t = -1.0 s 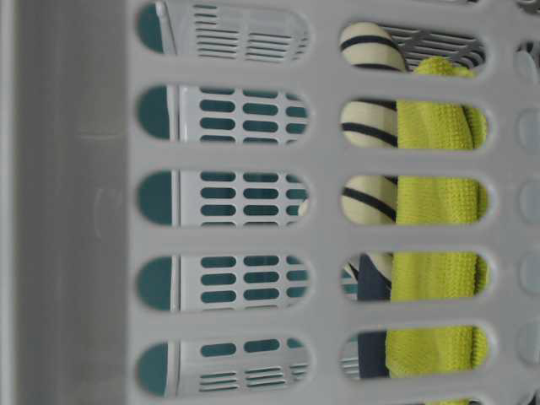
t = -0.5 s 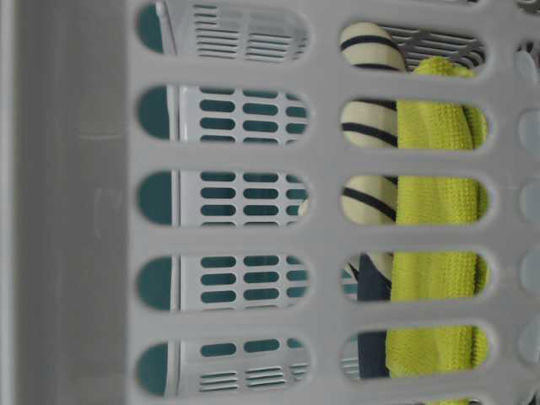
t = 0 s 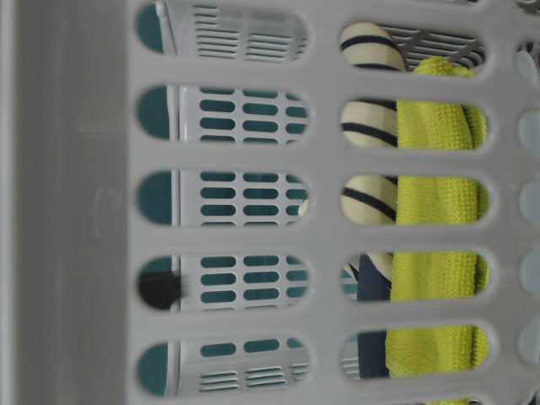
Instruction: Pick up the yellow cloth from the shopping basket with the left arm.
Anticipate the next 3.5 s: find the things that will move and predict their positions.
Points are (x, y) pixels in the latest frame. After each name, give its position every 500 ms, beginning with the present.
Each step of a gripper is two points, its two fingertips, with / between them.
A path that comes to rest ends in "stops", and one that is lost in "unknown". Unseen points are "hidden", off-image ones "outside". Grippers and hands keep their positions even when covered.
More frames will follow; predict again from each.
yellow cloth: (439, 234) (438, 234) (359, 234) (280, 234) (201, 235) hidden hidden hidden
black robot gripper: (185, 288)/(173, 280) (362, 211)/(352, 201) (314, 210)/(305, 201) (265, 209)/(258, 202) (217, 208)/(211, 202) outside outside outside

